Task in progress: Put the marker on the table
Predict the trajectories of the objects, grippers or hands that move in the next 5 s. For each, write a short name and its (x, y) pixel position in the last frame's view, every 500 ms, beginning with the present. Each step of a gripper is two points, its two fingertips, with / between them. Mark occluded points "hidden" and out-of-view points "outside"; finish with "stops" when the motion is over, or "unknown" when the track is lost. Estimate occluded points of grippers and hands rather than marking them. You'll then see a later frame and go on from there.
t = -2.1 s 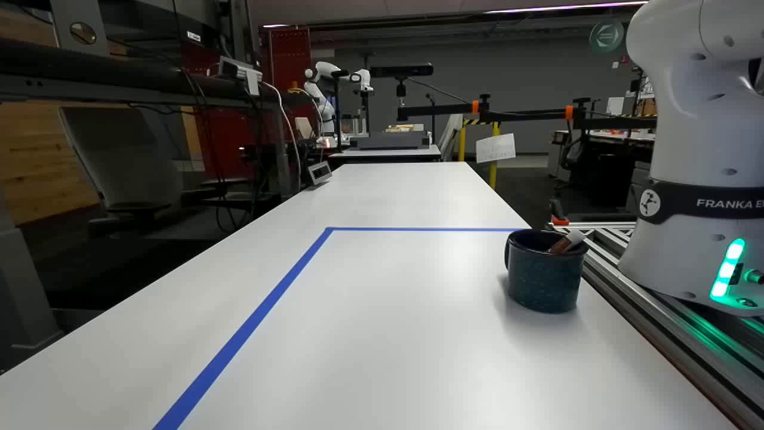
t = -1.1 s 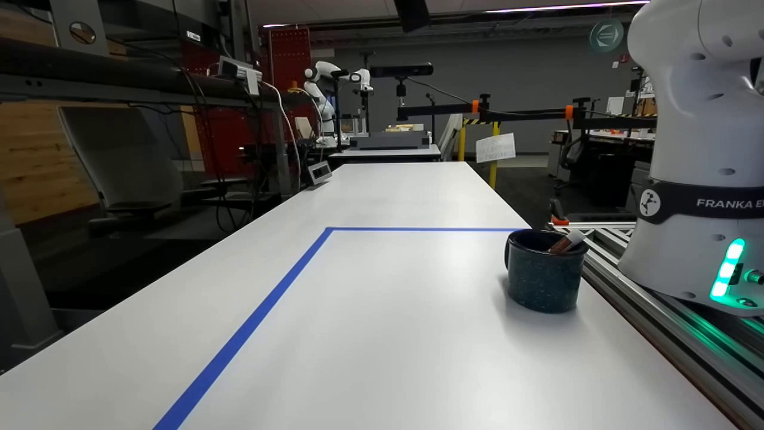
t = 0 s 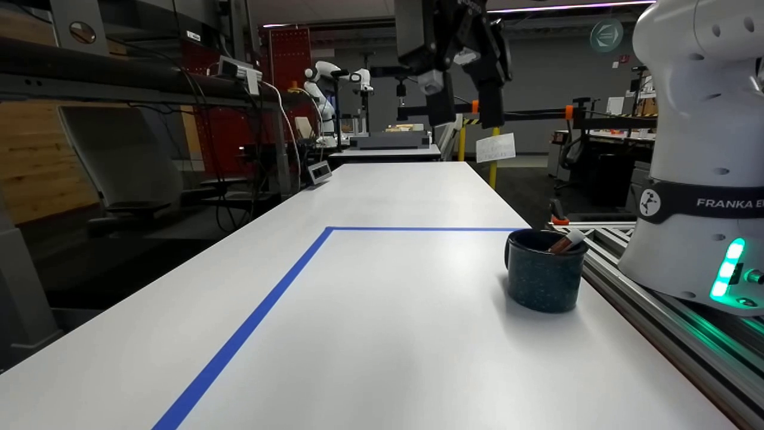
gripper: (490, 130)/(446, 129) (489, 134)/(443, 141) (507, 147)/(448, 164) (528, 153)/(469, 179) (504, 170)/(447, 193) (491, 221)/(432, 243) (510, 223)/(451, 250) (544, 193)/(496, 229) (530, 193)/(482, 226) (537, 203)/(488, 238) (539, 206)/(492, 241)

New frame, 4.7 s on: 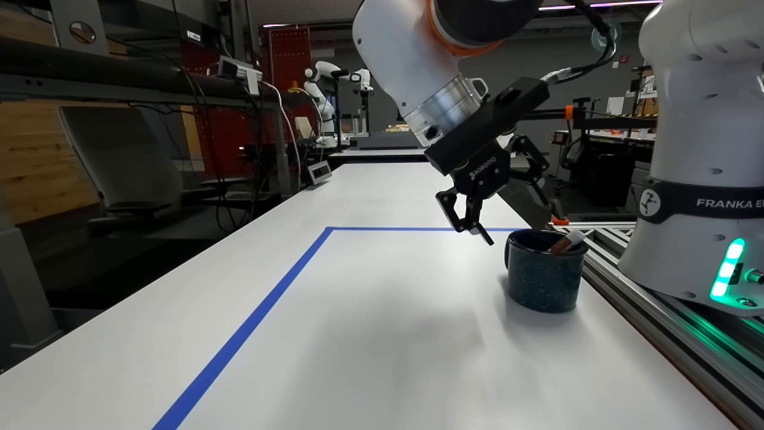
dark teal speckled mug: (544, 271) (544, 271) (544, 271) (544, 271) (542, 272) (532, 271) (525, 269) (518, 265) (509, 263) (494, 262) (480, 261)
brown and white marker: (557, 248) (557, 248) (557, 248) (557, 248) (554, 248) (544, 248) (536, 247) (529, 245) (519, 243) (503, 242) (488, 242)
gripper: (539, 205)/(491, 241) (541, 210)/(494, 246) (538, 224)/(494, 257) (527, 236)/(493, 260) (517, 246)/(498, 259) (506, 247)/(495, 254) (498, 240)/(486, 247) (490, 238)/(482, 242) (483, 237)/(476, 241) (468, 236)/(461, 239) (450, 231)/(443, 234)

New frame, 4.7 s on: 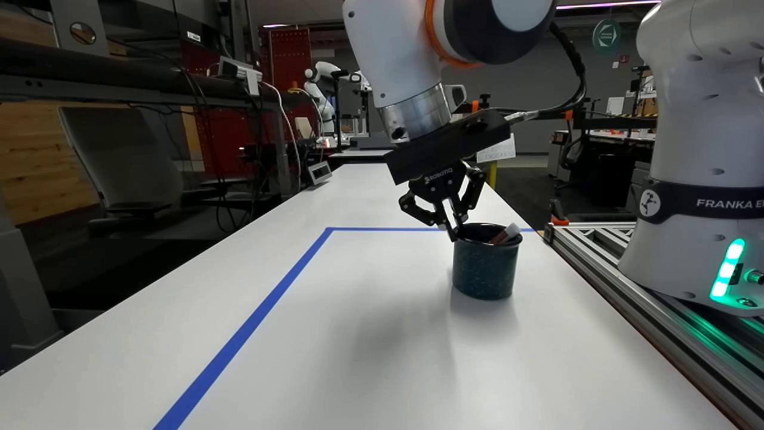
dark teal speckled mug: (486, 262) (475, 260) (464, 259) stops
brown and white marker: (494, 242) (483, 242) (472, 241) stops
gripper: (460, 234)/(453, 237) (443, 230)/(436, 232) (443, 227)/(417, 237) (444, 213)/(394, 232) (464, 199)/(423, 224) (459, 188)/(435, 208) (460, 190)/(442, 210) (463, 199)/(450, 221) (460, 209)/(456, 230) (459, 218)/(458, 240) (456, 218)/(455, 239)

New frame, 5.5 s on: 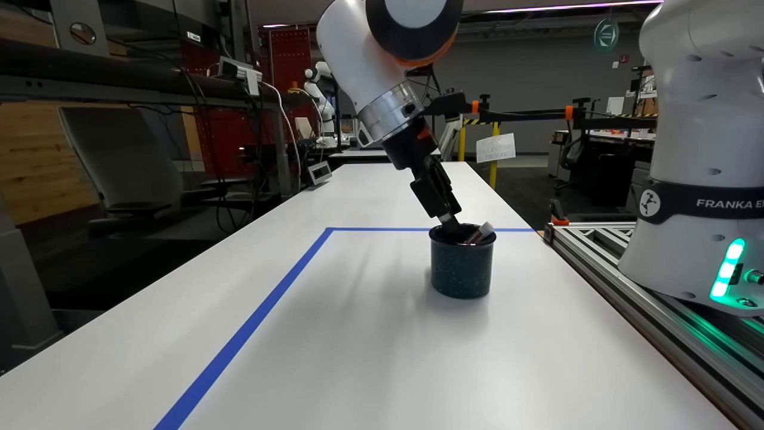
dark teal speckled mug: (462, 260) (462, 260) (462, 260) (462, 260) (459, 260) (445, 260) stops
brown and white marker: (469, 241) (469, 241) (469, 241) (469, 241) (466, 239) (452, 220) (447, 198) (453, 199) (458, 199) stops
gripper: (455, 212)/(455, 230) (461, 220)/(463, 233) (467, 231)/(469, 243) (466, 241)/(467, 246) (464, 240)/(464, 246) (451, 216)/(451, 220) (451, 191)/(448, 195) (455, 178)/(450, 183) (460, 185)/(453, 190) (465, 201)/(456, 206) (465, 202)/(457, 206)

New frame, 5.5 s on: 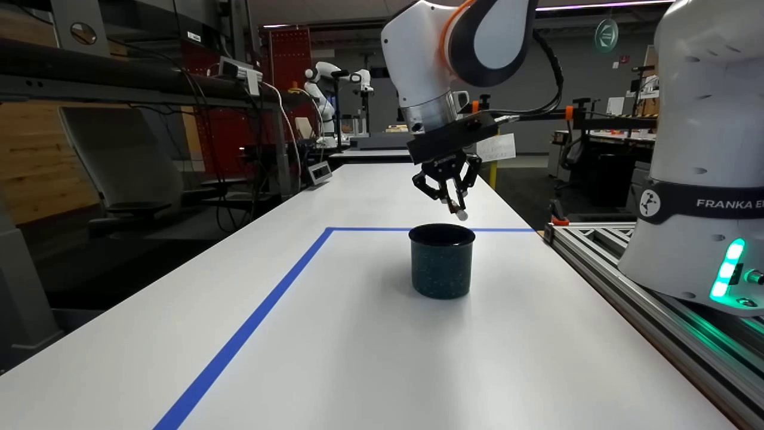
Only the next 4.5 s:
gripper: (460, 207)/(451, 210) (448, 232)/(439, 235) (449, 249)/(441, 252) (456, 246)/(437, 251) (462, 234)/(424, 244) (448, 219)/(409, 229) (420, 199)/(387, 213) (400, 208)/(375, 226) (407, 237)/(388, 259) (407, 237)/(388, 259)

